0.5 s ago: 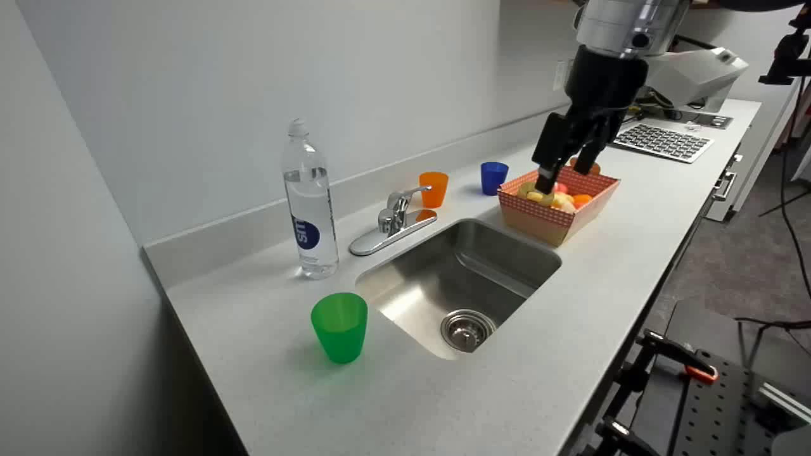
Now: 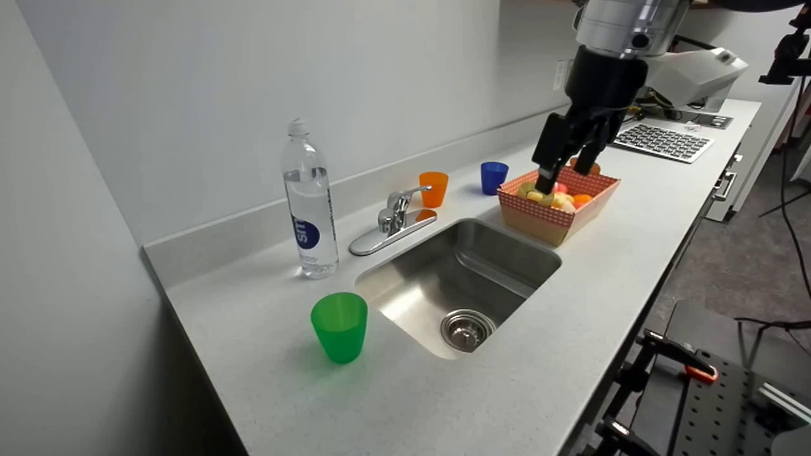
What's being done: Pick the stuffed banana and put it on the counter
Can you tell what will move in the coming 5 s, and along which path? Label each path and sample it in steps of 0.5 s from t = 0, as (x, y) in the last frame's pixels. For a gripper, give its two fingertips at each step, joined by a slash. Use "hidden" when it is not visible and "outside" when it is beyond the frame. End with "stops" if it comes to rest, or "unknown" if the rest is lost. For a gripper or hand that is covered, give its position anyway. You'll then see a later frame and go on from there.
gripper: (579, 171)/(544, 189) (579, 171)/(544, 189) (580, 174)/(545, 190) (588, 164)/(551, 176) (587, 156)/(550, 163) (586, 158)/(548, 164) (581, 163)/(544, 169) (570, 164)/(531, 167) (568, 183)/(530, 185) (566, 199)/(528, 196) (551, 199)/(532, 197)

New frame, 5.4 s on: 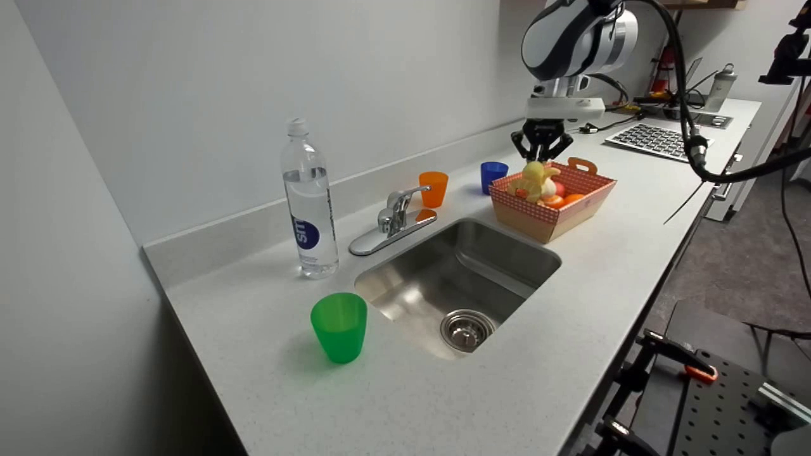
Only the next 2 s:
yellow stuffed banana: (537, 181) (523, 154) (501, 147) (489, 158) (490, 168)
gripper: (536, 174)/(533, 174) (522, 147)/(519, 147) (500, 139)/(498, 139) (488, 149)/(486, 149) (490, 159)/(488, 159)

